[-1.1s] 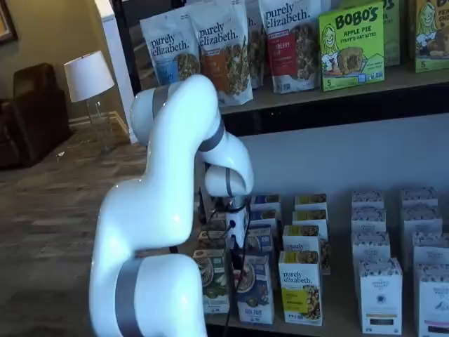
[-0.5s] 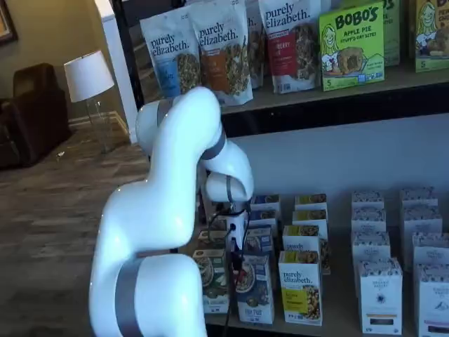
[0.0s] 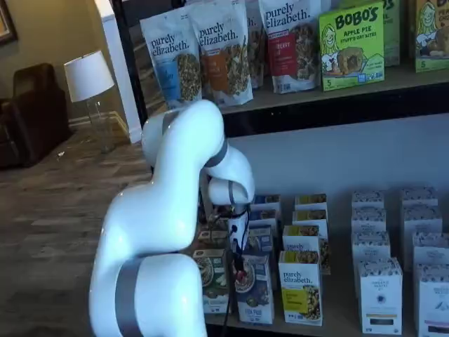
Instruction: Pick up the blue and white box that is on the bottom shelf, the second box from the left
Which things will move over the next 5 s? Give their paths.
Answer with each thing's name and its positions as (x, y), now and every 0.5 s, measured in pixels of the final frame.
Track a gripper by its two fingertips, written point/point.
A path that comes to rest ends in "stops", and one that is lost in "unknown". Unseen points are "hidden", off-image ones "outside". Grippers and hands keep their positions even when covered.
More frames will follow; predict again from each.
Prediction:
gripper: (240, 267)/(245, 248) (245, 269)/(250, 250) (246, 274)/(251, 256) (247, 279)/(252, 260) (248, 281)/(253, 262) (248, 281)/(251, 266) (248, 281)/(251, 268) (249, 281)/(253, 268) (250, 280)/(253, 268) (247, 276)/(250, 264) (243, 273)/(246, 261)

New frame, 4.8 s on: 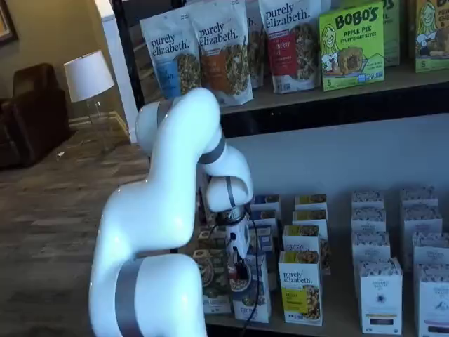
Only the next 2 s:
blue and white box: (250, 287) (247, 287) (243, 287) (243, 285) (242, 282)
gripper: (245, 274)/(248, 262) (240, 273)/(244, 261) (236, 273)/(239, 260) (233, 269)/(237, 256) (236, 266)/(240, 253)

